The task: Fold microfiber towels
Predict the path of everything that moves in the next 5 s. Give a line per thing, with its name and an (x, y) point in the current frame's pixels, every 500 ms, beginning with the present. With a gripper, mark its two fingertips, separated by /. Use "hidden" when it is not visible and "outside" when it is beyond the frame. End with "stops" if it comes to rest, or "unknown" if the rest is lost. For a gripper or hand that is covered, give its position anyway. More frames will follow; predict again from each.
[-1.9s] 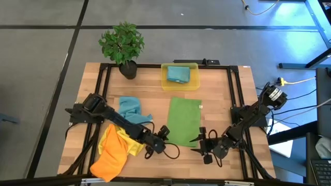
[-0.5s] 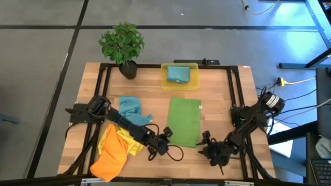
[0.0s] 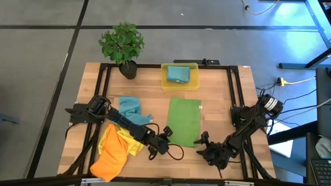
green microfiber towel: (184, 122) (184, 122) (184, 122) (184, 122) (184, 122) (184, 122) (184, 121) (180, 132) (178, 134) (177, 129) (177, 125)
robot's left gripper: (167, 140)/(167, 140) (167, 140)/(167, 140) (167, 140)/(167, 140) (167, 140)/(167, 140) (167, 140)/(167, 140) (168, 140)/(167, 140) (167, 140)/(167, 140) (163, 152)/(163, 152) (165, 151)/(165, 151) (162, 132)/(162, 132) (162, 119)/(162, 119)
robot's right gripper: (196, 150)/(194, 142) (195, 148)/(193, 140) (195, 146)/(194, 141) (196, 147)/(194, 143) (197, 145)/(195, 140) (196, 144)/(195, 142) (196, 142)/(196, 142) (197, 152)/(197, 152) (197, 150)/(197, 150) (194, 130)/(194, 130) (191, 118)/(191, 118)

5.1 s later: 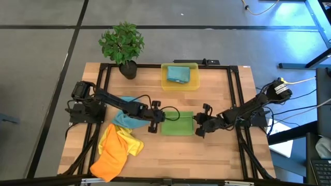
robot's left gripper: (163, 118)/(163, 118) (164, 111)/(164, 113) (164, 113)/(164, 116) (166, 117)/(166, 120) (172, 117)/(172, 120) (166, 114)/(167, 117) (171, 121)/(171, 124) (165, 133)/(165, 136) (160, 139)/(160, 141) (158, 128)/(158, 128) (159, 128)/(159, 128)
robot's right gripper: (192, 117)/(192, 117) (193, 114)/(193, 114) (193, 110)/(193, 110) (189, 110)/(191, 107) (183, 119)/(184, 116) (185, 122)/(185, 118) (184, 123)/(184, 119) (180, 128)/(180, 124) (173, 128)/(173, 124) (173, 129)/(173, 125) (172, 128)/(172, 127)

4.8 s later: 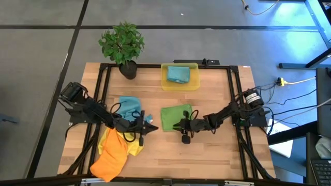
green microfiber towel: (177, 118) (177, 126) (176, 134) (179, 138) (183, 137) (183, 137) (184, 137) stops
robot's left gripper: (158, 129)/(158, 129) (159, 128)/(159, 128) (158, 128)/(158, 128) (159, 129)/(159, 129) (164, 131)/(164, 131) (175, 149)/(174, 152) stops
robot's right gripper: (173, 129)/(173, 126) (173, 133)/(173, 132) (179, 144)/(179, 143) (188, 144)/(187, 143) (188, 139)/(188, 139) (188, 139)/(188, 139) (192, 147)/(191, 144) (197, 161)/(193, 154) (193, 161)/(189, 155) (191, 158)/(188, 153) (190, 153)/(189, 151)

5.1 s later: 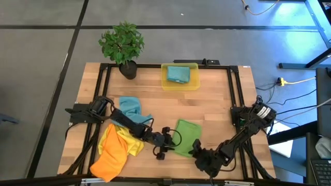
green microfiber towel: (186, 138) (187, 136) (186, 134) (186, 132) (186, 132) (186, 131) (185, 131) (185, 130) (179, 130) (179, 135) (182, 139)
robot's left gripper: (175, 145)/(174, 149) (177, 141)/(177, 145) (174, 146)/(171, 153) (172, 143)/(170, 151) (173, 141)/(171, 150) (175, 140)/(173, 149) (173, 138)/(171, 146) (171, 141)/(171, 141) (162, 134)/(162, 134) (167, 151)/(167, 151) (171, 158)/(171, 158)
robot's right gripper: (190, 153)/(189, 152) (189, 153)/(189, 153) (188, 149)/(188, 149) (187, 144)/(187, 144) (186, 142)/(186, 142) (185, 141)/(185, 141) (185, 141)/(185, 141) (188, 148)/(188, 148) (179, 141)/(179, 141) (189, 153)/(189, 153) (192, 157)/(192, 157)

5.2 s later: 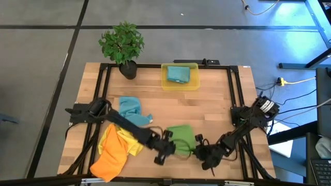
green microfiber towel: (182, 140) (183, 148) (184, 146) (186, 139) (185, 136) (182, 129) (182, 126) stops
robot's left gripper: (170, 151)/(170, 151) (173, 163)/(173, 163) (173, 152)/(173, 152) (174, 142)/(174, 142) (176, 140)/(176, 140) (172, 128)/(172, 128) (172, 124)/(172, 124) (171, 116)/(172, 119) (172, 121)/(173, 125) (172, 128)/(172, 132) (177, 133)/(177, 137)
robot's right gripper: (192, 154)/(192, 154) (195, 159)/(195, 159) (189, 146)/(189, 146) (192, 135)/(192, 135) (192, 133)/(192, 133) (190, 126)/(190, 126) (189, 123)/(189, 122) (188, 122)/(190, 119) (188, 122)/(191, 116) (189, 118)/(192, 113) (186, 126)/(188, 120)

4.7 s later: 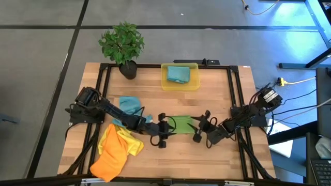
robot's left gripper: (176, 130)/(176, 134) (178, 135)/(177, 139) (174, 135)/(173, 139) (171, 134)/(170, 138) (172, 126)/(171, 130) (171, 129)/(171, 133) (171, 129)/(170, 132) (170, 131)/(169, 136) (175, 128)/(174, 132) (172, 133)/(171, 137) (174, 130)/(171, 138)
robot's right gripper: (187, 124)/(190, 117) (185, 129)/(187, 122) (184, 130)/(185, 123) (181, 132)/(182, 125) (184, 130)/(185, 127) (181, 121)/(182, 120) (180, 121)/(181, 120) (183, 131)/(184, 129) (190, 137)/(190, 130) (194, 142)/(192, 133) (192, 136)/(191, 127)

